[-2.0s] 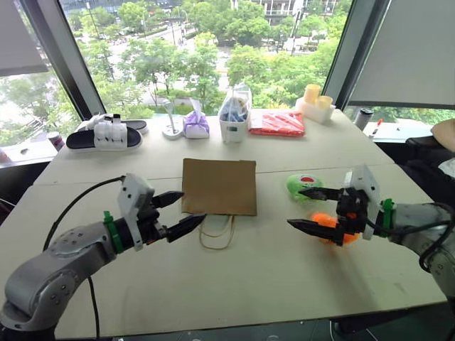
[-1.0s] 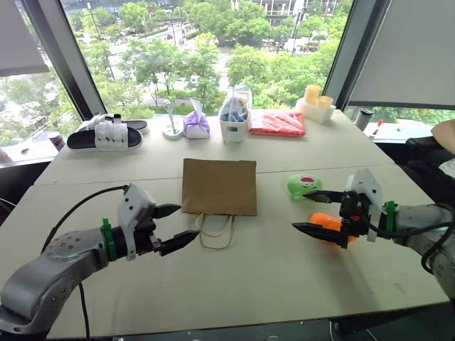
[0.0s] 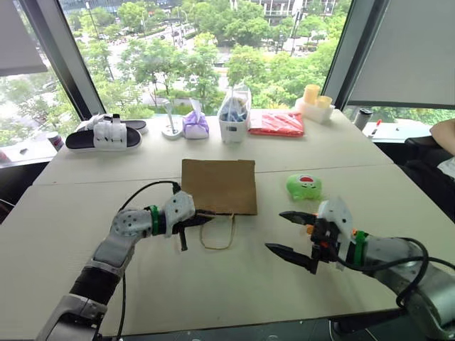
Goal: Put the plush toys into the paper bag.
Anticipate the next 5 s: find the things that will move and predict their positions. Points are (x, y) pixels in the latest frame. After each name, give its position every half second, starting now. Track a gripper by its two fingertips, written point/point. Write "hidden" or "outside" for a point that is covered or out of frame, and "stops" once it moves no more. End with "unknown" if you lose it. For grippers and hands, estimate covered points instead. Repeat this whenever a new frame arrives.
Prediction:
brown paper bag: (220, 188) (223, 191) (212, 195) (217, 199) (219, 202) (221, 201) (220, 199) (216, 197) (213, 197) (213, 201) (212, 203)
orange carrot plush toy: (333, 228) (326, 226) (326, 226) (326, 226) (326, 226) (330, 225) (301, 208) (235, 206) (204, 203) (203, 207) (203, 209)
left gripper: (215, 213)/(213, 217) (237, 185)/(237, 188) (237, 127)/(239, 131) (236, 152)/(237, 156) (235, 173)/(236, 176) (236, 173)/(237, 176) (237, 163)/(238, 166) (239, 155)/(240, 158) (236, 153)/(238, 156) (230, 157)/(231, 160) (232, 157)/(232, 160)
right gripper: (278, 214)/(264, 244) (233, 220)/(230, 223) (209, 202)/(205, 207) (256, 198)/(247, 208) (313, 207)/(299, 216) (327, 215)/(316, 226) (297, 205)/(291, 212) (234, 198)/(228, 207) (221, 182)/(209, 198) (268, 173)/(247, 194) (294, 178)/(277, 191)

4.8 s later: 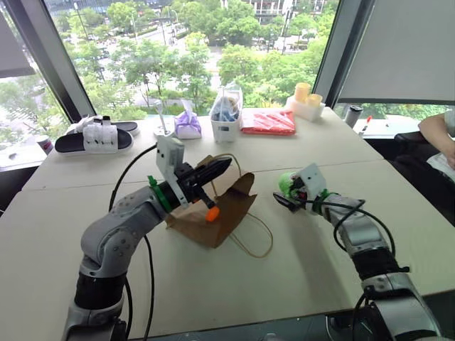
brown paper bag: (211, 202) (212, 203) (211, 201) (208, 199) (208, 199) (209, 200) (208, 200) (218, 193) (231, 187) (236, 184) (236, 181)
orange carrot plush toy: (203, 209) (204, 209) (203, 207) (201, 204) (201, 204) (203, 206) (203, 206) (210, 200) hidden hidden hidden
green plush toy: (296, 185) (296, 182) (277, 187) (235, 188) (220, 191) (220, 194) (219, 194) (228, 186) hidden hidden hidden
left gripper: (231, 158)/(232, 161) (233, 156)/(233, 159) (230, 151)/(230, 154) (229, 149)/(230, 152) (227, 150)/(229, 152) (226, 150)/(227, 153) (225, 149)/(227, 152) (226, 134)/(228, 137) (227, 137)/(228, 140) (217, 145)/(221, 150) (200, 143)/(210, 152)
right gripper: (294, 178)/(273, 194) (295, 177)/(284, 186) (277, 178)/(269, 186) (235, 182)/(226, 191) (225, 183)/(212, 193) (247, 195)/(230, 208) (266, 213)/(255, 224) (262, 181)/(259, 185) (265, 159)/(263, 162) (278, 146)/(271, 150) (298, 126)/(281, 132)

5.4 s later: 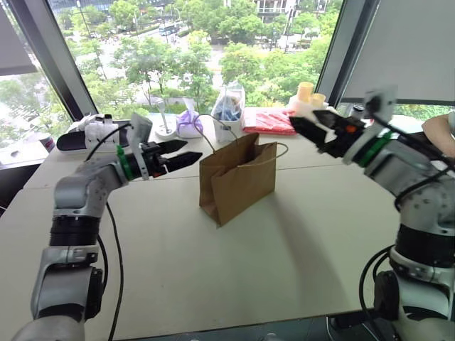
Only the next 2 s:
brown paper bag: (237, 178) (234, 178) (237, 179) (237, 179) (252, 177)
left gripper: (188, 142)/(203, 153) (194, 169)/(208, 182) (209, 175)/(222, 187) (221, 179)/(226, 183) (226, 173)/(229, 176)
right gripper: (312, 112)/(289, 118) (288, 171)/(279, 174) (243, 184)/(240, 186) (251, 184)/(249, 186) (326, 200)/(323, 202)

